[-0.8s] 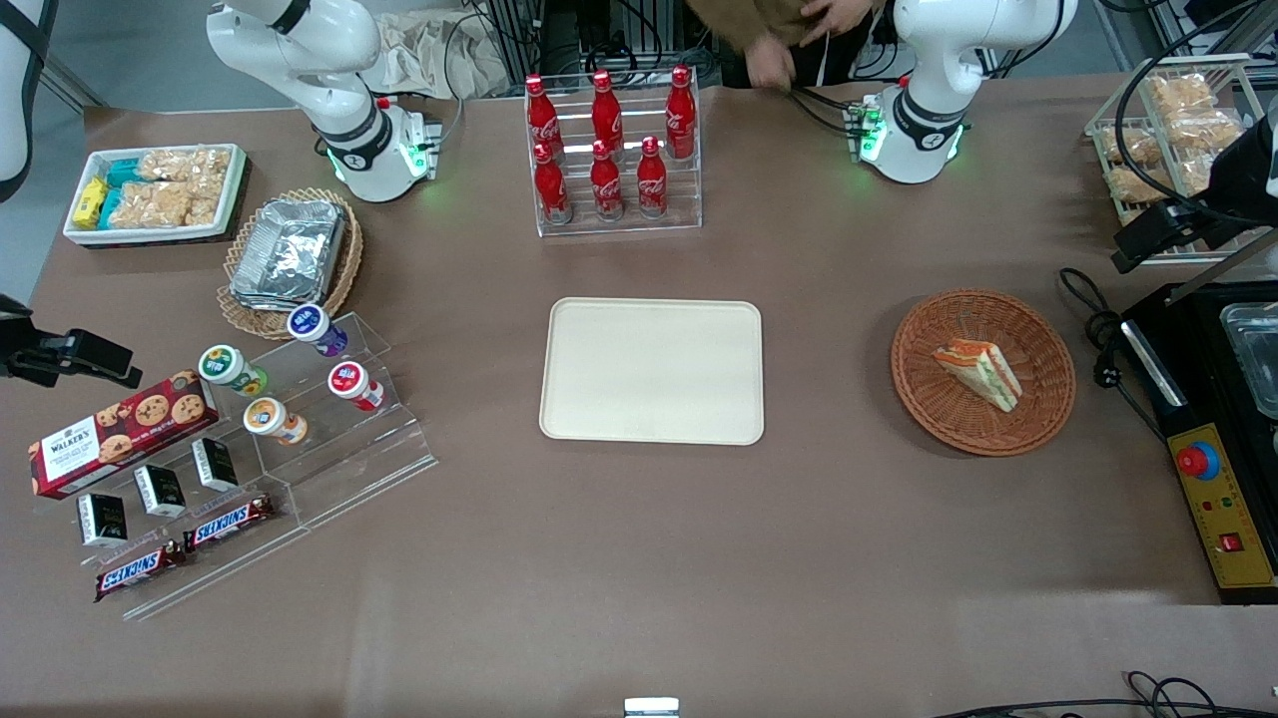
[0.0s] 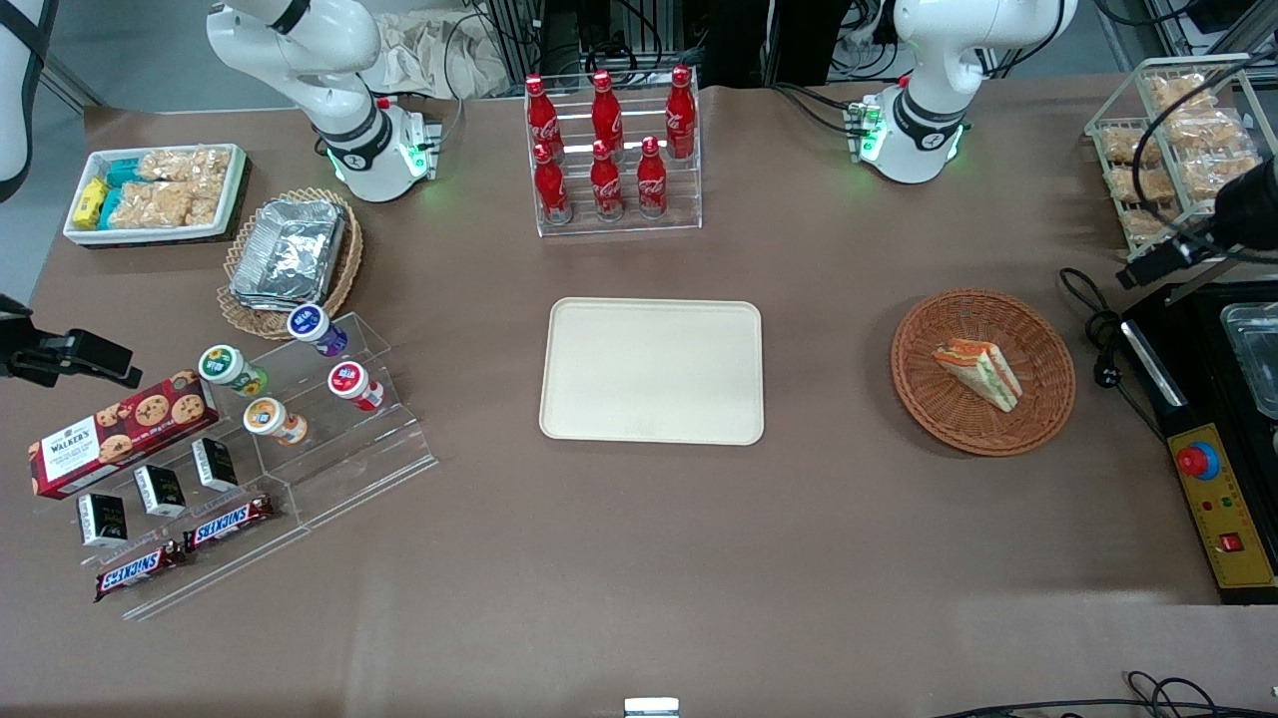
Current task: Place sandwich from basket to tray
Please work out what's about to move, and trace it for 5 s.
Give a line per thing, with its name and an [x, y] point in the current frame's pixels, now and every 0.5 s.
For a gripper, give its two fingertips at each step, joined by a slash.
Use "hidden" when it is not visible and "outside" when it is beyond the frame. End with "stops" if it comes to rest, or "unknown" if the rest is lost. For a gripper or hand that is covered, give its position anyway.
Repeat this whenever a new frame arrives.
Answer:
wrapped triangular sandwich: [980, 371] [980, 371] [980, 371] [980, 371] [980, 371] [980, 371] [1014, 346] [1050, 319] [1010, 272] [853, 305] [760, 341]
gripper: [1123, 282]/[1185, 249] [1058, 333]/[1096, 290] [1017, 362]/[1040, 318] [992, 375]/[1010, 333] [974, 374]/[994, 333] [967, 368]/[978, 346] [982, 363]/[988, 351] [1042, 305]/[1049, 296] [1007, 250]/[1019, 241] [818, 275]/[832, 271] [737, 301]/[749, 300]

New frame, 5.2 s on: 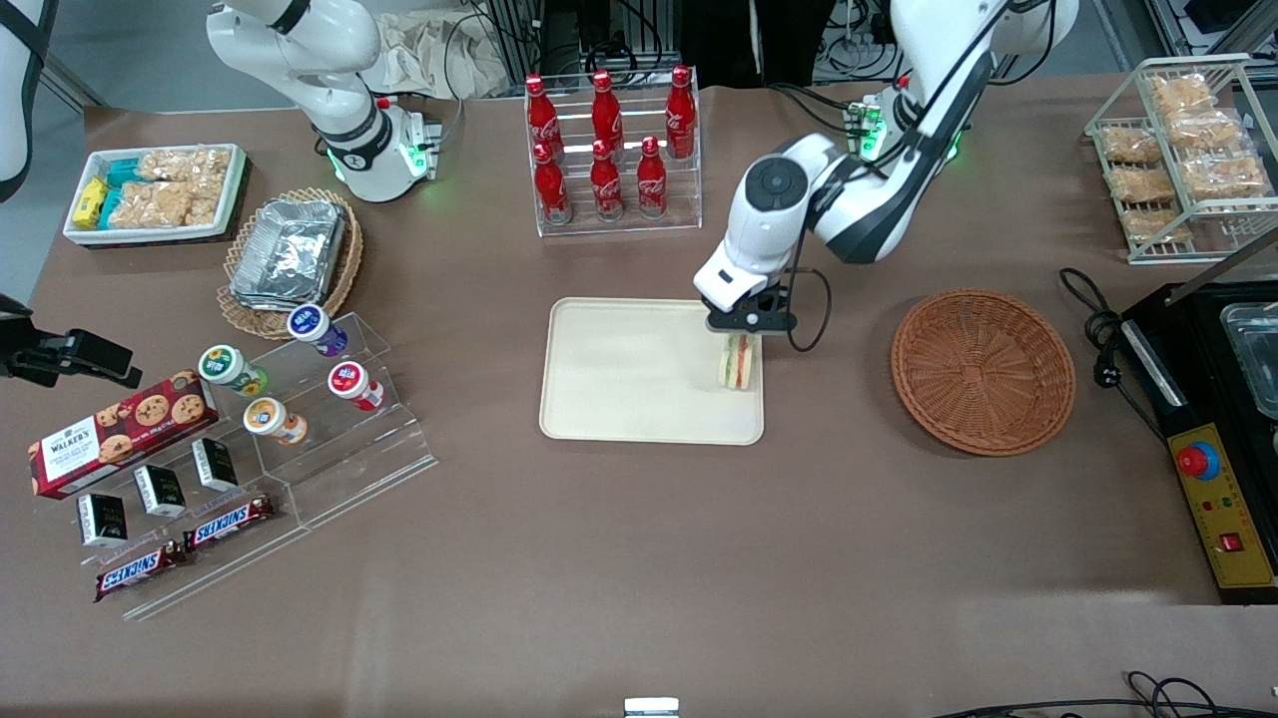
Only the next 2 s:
gripper: [732, 319]/[743, 320] [728, 341]/[739, 342] [715, 353]/[755, 351] [739, 345]/[799, 324] [912, 298]/[974, 260]

